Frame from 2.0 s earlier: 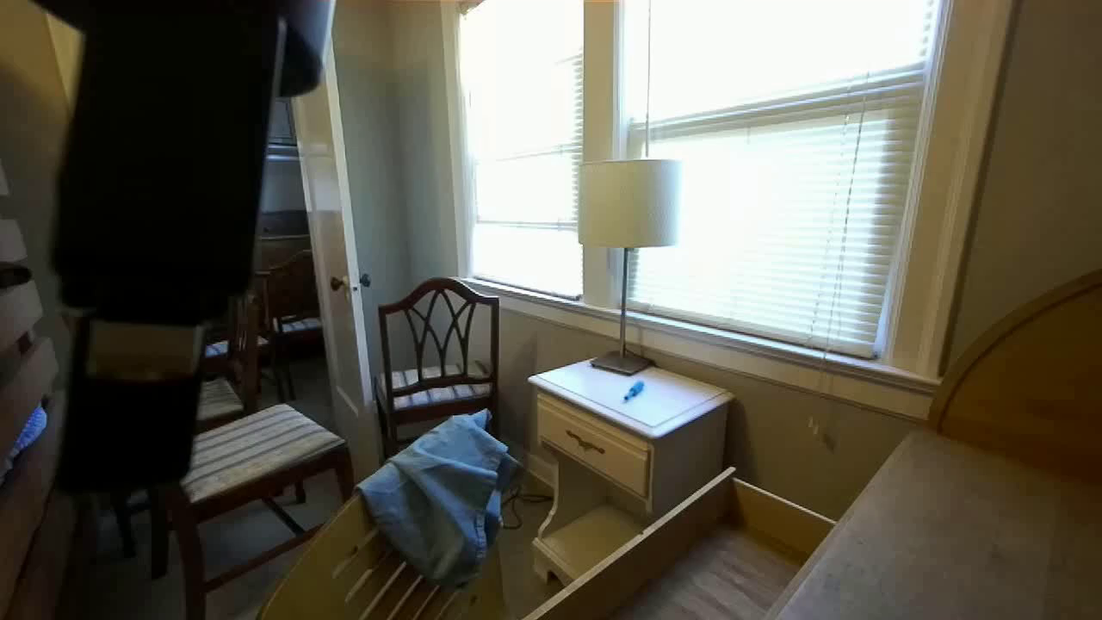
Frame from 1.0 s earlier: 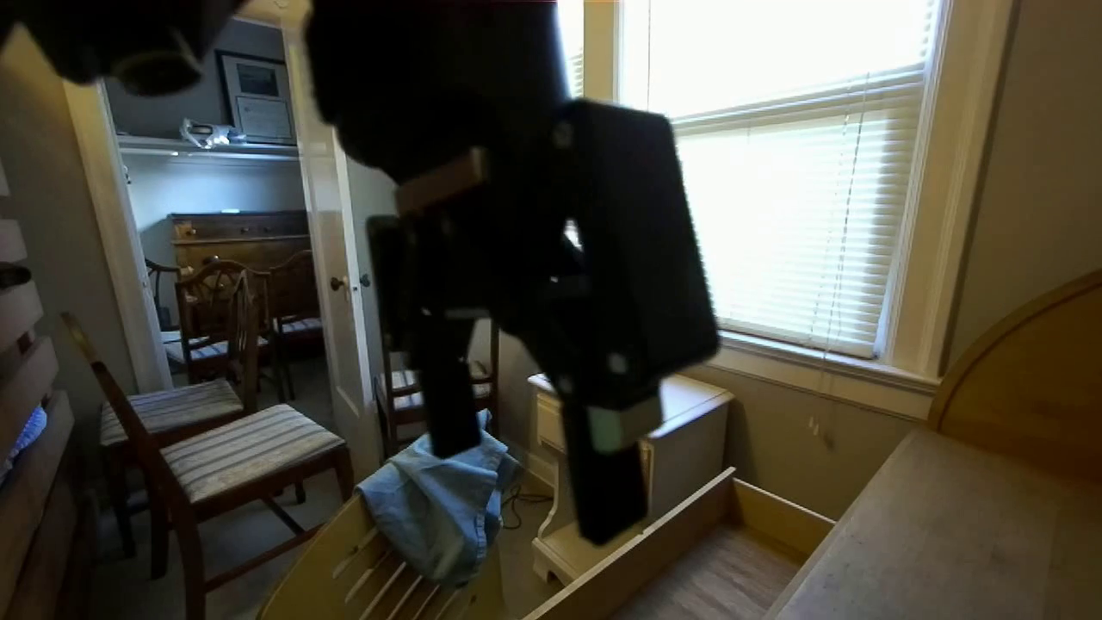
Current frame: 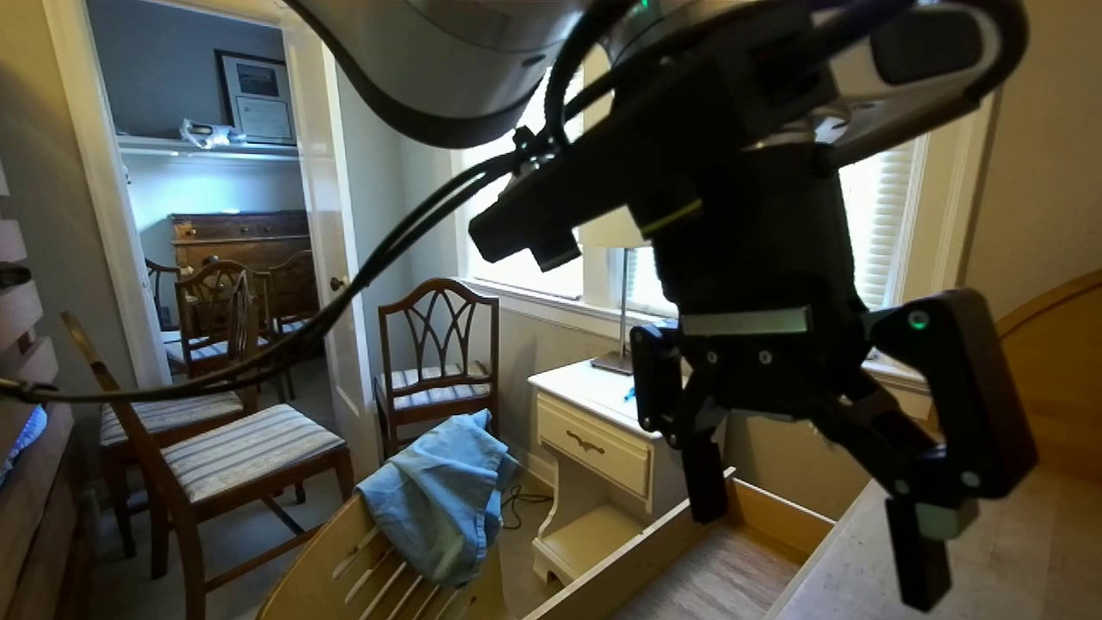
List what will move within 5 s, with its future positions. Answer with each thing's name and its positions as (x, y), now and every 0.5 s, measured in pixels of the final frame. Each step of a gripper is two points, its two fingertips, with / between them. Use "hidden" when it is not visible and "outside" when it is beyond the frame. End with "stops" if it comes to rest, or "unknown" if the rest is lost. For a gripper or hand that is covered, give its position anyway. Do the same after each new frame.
gripper: (926, 596)/(723, 522) outside/(769, 614) outside outside outside outside outside outside outside outside outside

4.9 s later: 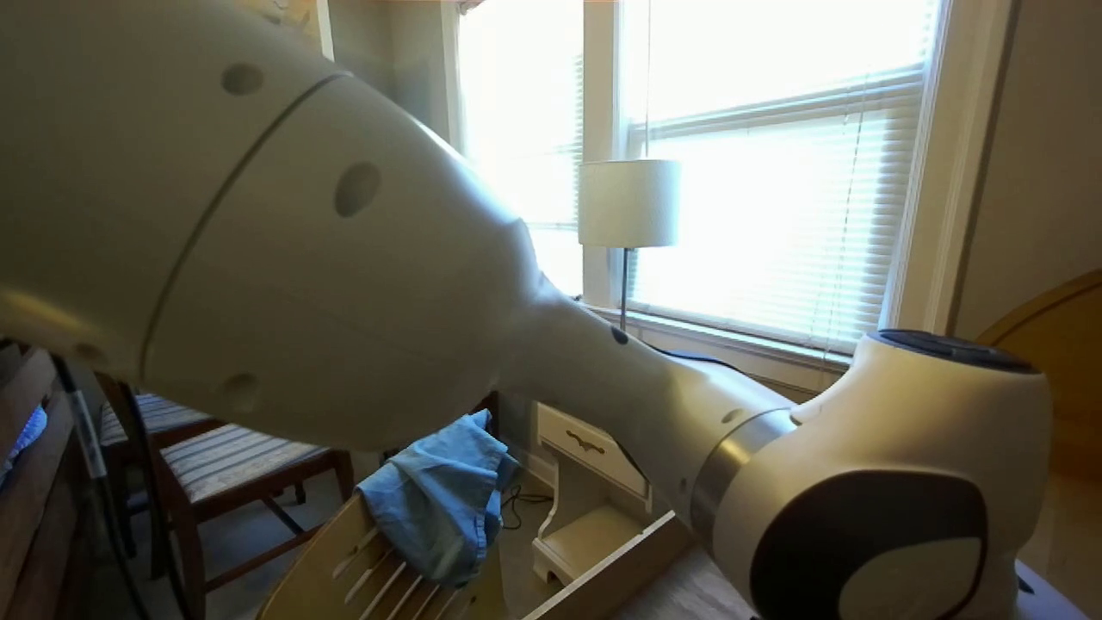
dark blue stapler: hidden hidden hidden (811, 517) (763, 502) (716, 488) (677, 480) (665, 490) (618, 533) (592, 576) (594, 610)
gripper: outside outside (895, 564)/(822, 541) (870, 511)/(803, 496) (860, 518)/(795, 500) (782, 486)/(729, 469) (713, 478)/(671, 457) (709, 486)/(668, 464) (665, 542)/(634, 509) (633, 587)/(605, 553) outside/(595, 593)

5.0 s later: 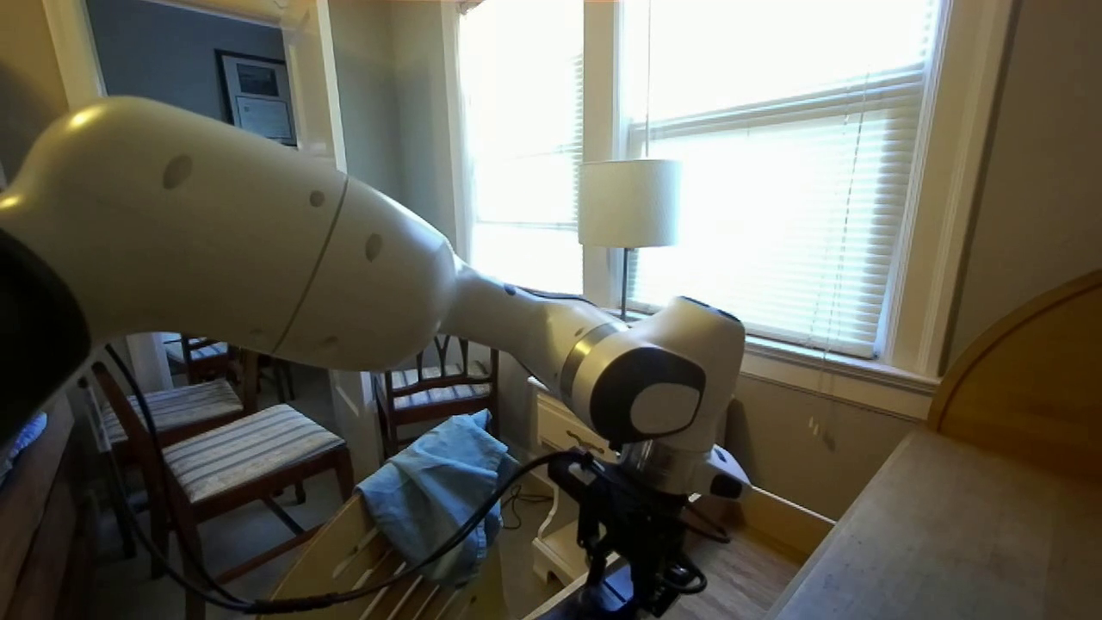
gripper: outside/(595, 593) outside/(586, 597) outside/(584, 593) outside/(615, 615) outside outside outside outside outside/(681, 584) (800, 542)/(726, 503) (797, 549)/(723, 509)

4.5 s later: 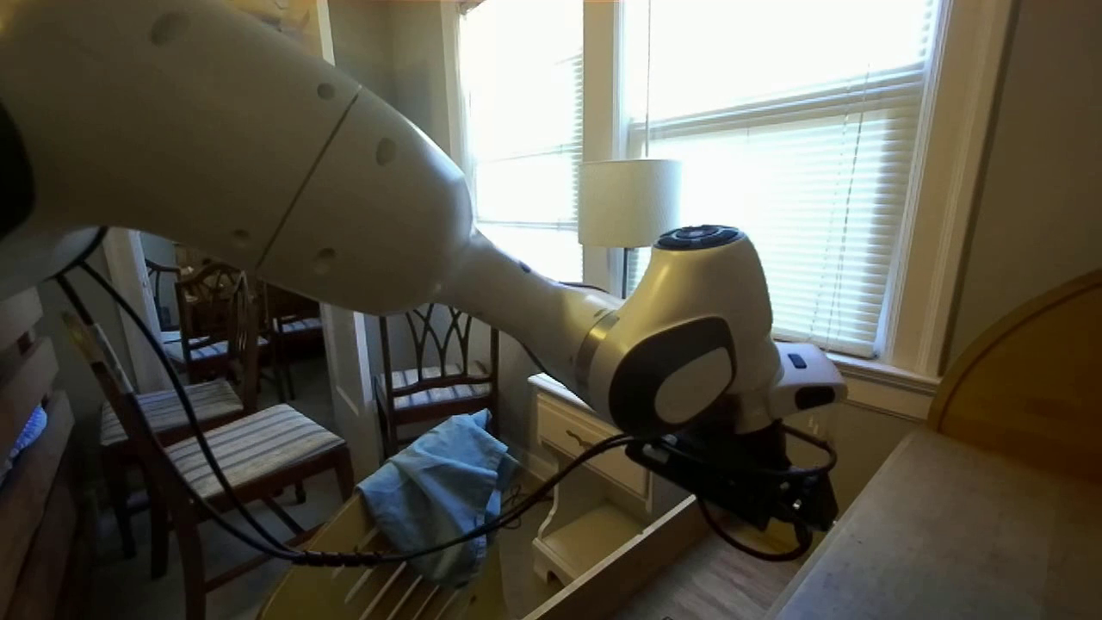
gripper: (802, 539)/(727, 501) (795, 550)/(722, 510) (740, 502)/(678, 467) (673, 477)/(617, 447) (662, 492)/(607, 465) (651, 505)/(605, 470) (620, 519)/(585, 480) (614, 554)/(576, 513) (609, 590)/(567, 548) (613, 600)/(571, 558) (606, 603)/(581, 577)

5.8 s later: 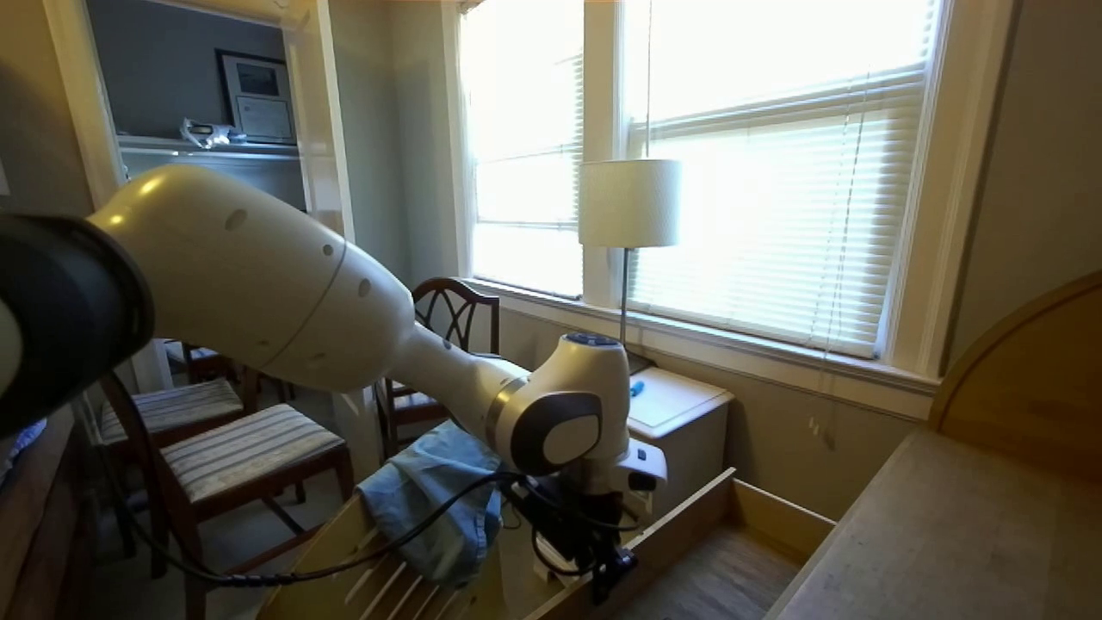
gripper: (601, 600)/(590, 588) (601, 600)/(590, 588) (606, 590)/(591, 573) (624, 506)/(584, 476) (595, 461)/(573, 447) (572, 477)/(571, 477) (573, 526)/(572, 525) (586, 558)/(586, 557) (574, 578)/(574, 578) (562, 587)/(561, 587) (600, 541)/(600, 541)

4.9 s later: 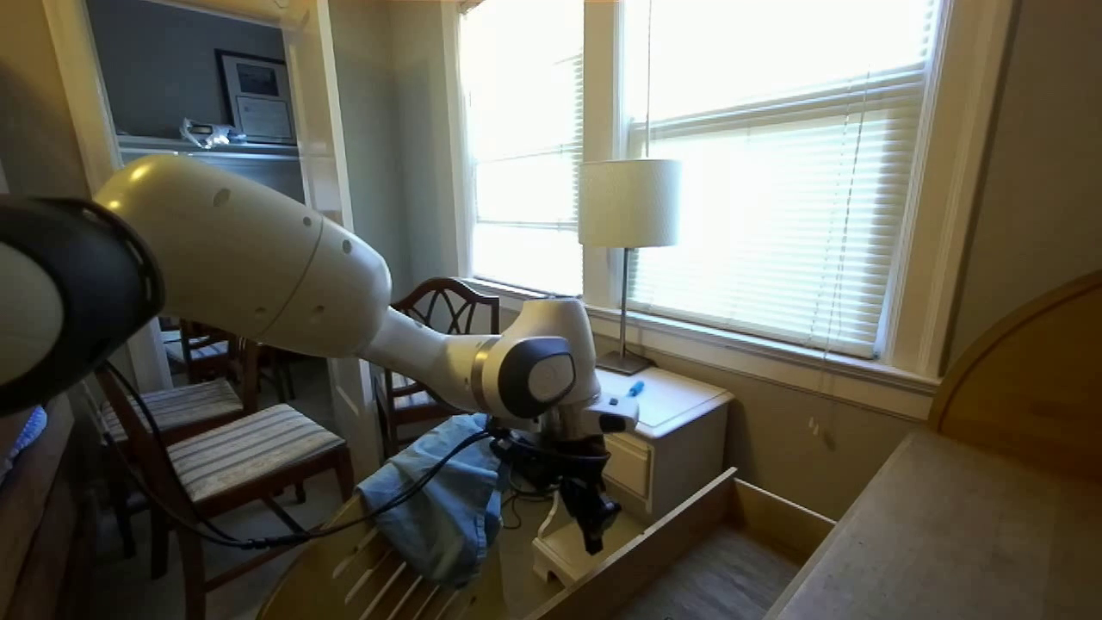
gripper: (595, 550)/(595, 550) (604, 502)/(604, 502) (583, 537)/(582, 536) (591, 574)/(591, 574) (586, 576)/(586, 575) (584, 579)/(584, 578) (584, 579)/(584, 579) (584, 582)/(582, 579) (629, 473)/(614, 464) (609, 407)/(609, 407) (569, 402)/(568, 402)

